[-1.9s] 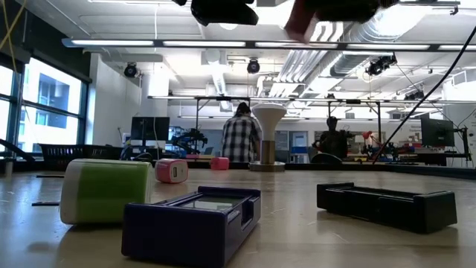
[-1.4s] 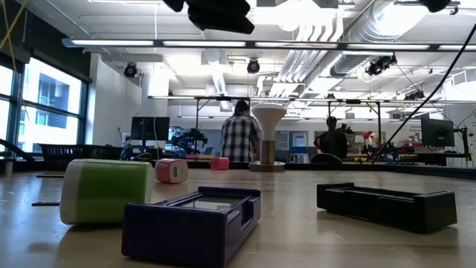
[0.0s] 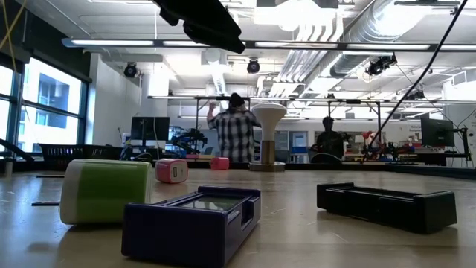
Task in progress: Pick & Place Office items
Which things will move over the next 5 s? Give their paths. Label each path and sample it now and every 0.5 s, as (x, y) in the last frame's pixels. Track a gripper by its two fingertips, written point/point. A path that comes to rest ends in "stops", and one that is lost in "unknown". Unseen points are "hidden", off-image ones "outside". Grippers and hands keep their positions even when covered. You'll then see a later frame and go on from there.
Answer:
robot's left gripper: (243, 51)/(239, 37) (242, 52)/(239, 38) (242, 52)/(239, 38) (241, 54)/(238, 39) (241, 54)/(238, 39) (237, 58)/(232, 44) (225, 77)/(219, 68) (180, 111)/(153, 107) (181, 150)/(157, 147) (176, 159)/(151, 158) (172, 181)/(147, 184)
robot's right gripper: outside outside outside outside outside outside outside/(455, 26) outside/(383, 27) (398, 35)/(367, 69) (377, 43)/(354, 73) (357, 47)/(341, 77)

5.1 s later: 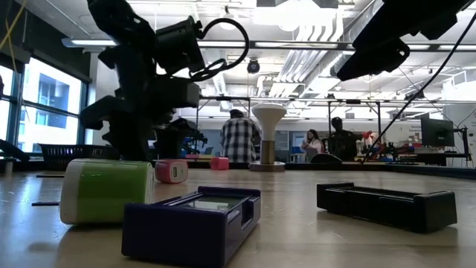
pink USB charger: (172, 170) (173, 170) (177, 170) (206, 111) (225, 56) (235, 49) (247, 46) (251, 54) (253, 55) (296, 38) hidden
robot's left gripper: (172, 184)/(147, 187) (177, 183)/(154, 187) (171, 184)/(160, 186) (213, 121)/(210, 127) (220, 52)/(223, 60) (234, 55)/(238, 59) (244, 53)/(249, 56) (249, 62)/(253, 67) (248, 62)/(253, 68) (247, 52)/(251, 66) (234, 79)/(235, 95)
robot's right gripper: (354, 48)/(340, 77) (357, 47)/(341, 78) (357, 48)/(341, 78) (313, 51)/(316, 74) (263, 41)/(277, 62) (251, 34)/(264, 58) (245, 36)/(258, 63) (236, 43)/(247, 69) (240, 53)/(245, 64) (263, 38)/(266, 48) outside

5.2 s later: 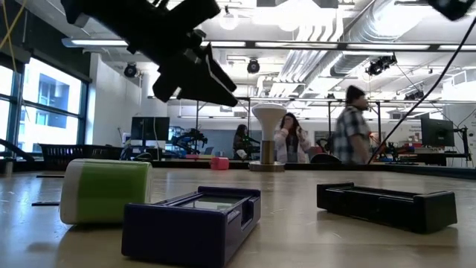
robot's left gripper: (235, 89)/(235, 103) (243, 88)/(241, 99) (246, 86)/(243, 95) (247, 84)/(244, 93) (247, 83)/(245, 91) (247, 83)/(245, 91) (247, 84)/(246, 91) (247, 82)/(244, 93) (243, 86)/(241, 94) (221, 90)/(215, 102) (196, 98)/(187, 107)
robot's right gripper: outside outside outside outside outside outside outside outside/(475, 74) (421, 2)/(407, 32) outside (349, 61)/(350, 69)

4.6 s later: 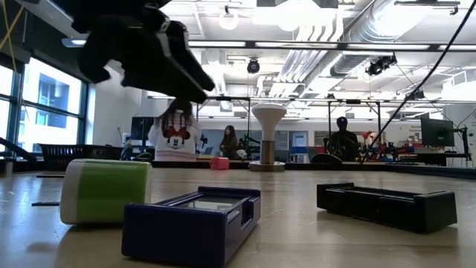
black rectangular plastic device: (386, 206) (386, 206) (386, 206) (386, 206) (386, 206) (386, 206) (385, 206) (381, 207) (380, 205) (356, 152) (315, 66)
robot's left gripper: (214, 89)/(206, 100) (194, 100)/(184, 109) (176, 104)/(159, 114) (164, 100)/(142, 108) (162, 99)/(138, 107) (161, 98)/(137, 104) (161, 98)/(138, 104) (160, 97)/(136, 103) (160, 97)/(135, 102) (183, 69)/(169, 55) (220, 38)/outside
robot's right gripper: outside (358, 75)/(362, 85) (352, 85)/(359, 108) (372, 71)/(383, 103) (380, 128)/(395, 145) (384, 163)/(396, 173) (359, 164)/(379, 171) (372, 240)/(394, 232) (386, 242)/(390, 236) (354, 137)/(359, 138) (310, 64)/(315, 67)

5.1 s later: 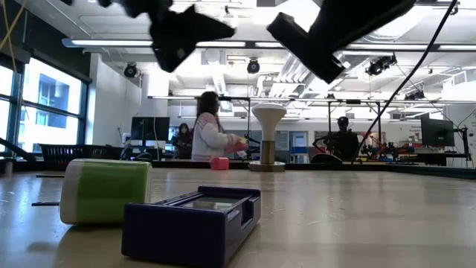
black rectangular plastic device: (306, 48) (277, 38) (265, 46) (260, 43) (257, 41) (254, 38) (246, 33) (200, 43) (113, 70) (81, 111) (79, 137)
robot's left gripper: (231, 33)/outside (253, 45)/outside (253, 43)/outside (252, 45)/outside (253, 44)/(255, 22) (254, 47)/(256, 35) (254, 41)/(255, 32) (207, 44)/(209, 38) (109, 72)/(112, 72) (85, 114)/(89, 115) (72, 130)/(80, 132)
robot's right gripper: (302, 56)/(307, 58) (274, 45)/(283, 46) (260, 55)/(269, 54) (256, 50)/(265, 48) (251, 53)/(260, 51) (245, 51)/(261, 48) (263, 40)/(273, 37) (314, 10)/(315, 13) (317, 22)/(317, 24) (309, 39)/(310, 41) (309, 39)/(310, 41)

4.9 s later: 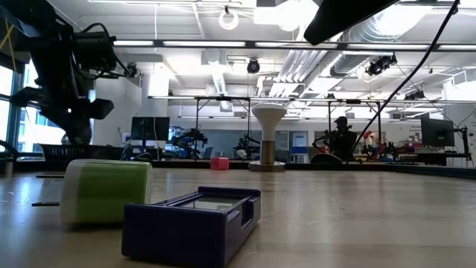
robot's left gripper: (74, 130)/(78, 131) (76, 129)/(88, 132) (100, 132)/(107, 125) (95, 134)/(99, 122) (83, 115)/(51, 78) (51, 94)/outside (25, 139)/outside outside outside outside outside
robot's right gripper: (310, 40)/(310, 41) (309, 39)/(310, 40) (311, 45)/(312, 47) (310, 48)/(311, 50) (308, 51)/(309, 52) (305, 53)/(307, 54) (305, 53)/(306, 54) (303, 52)/(304, 53) (293, 55)/(296, 57) (288, 64)/(290, 66) (287, 64)/(290, 65)

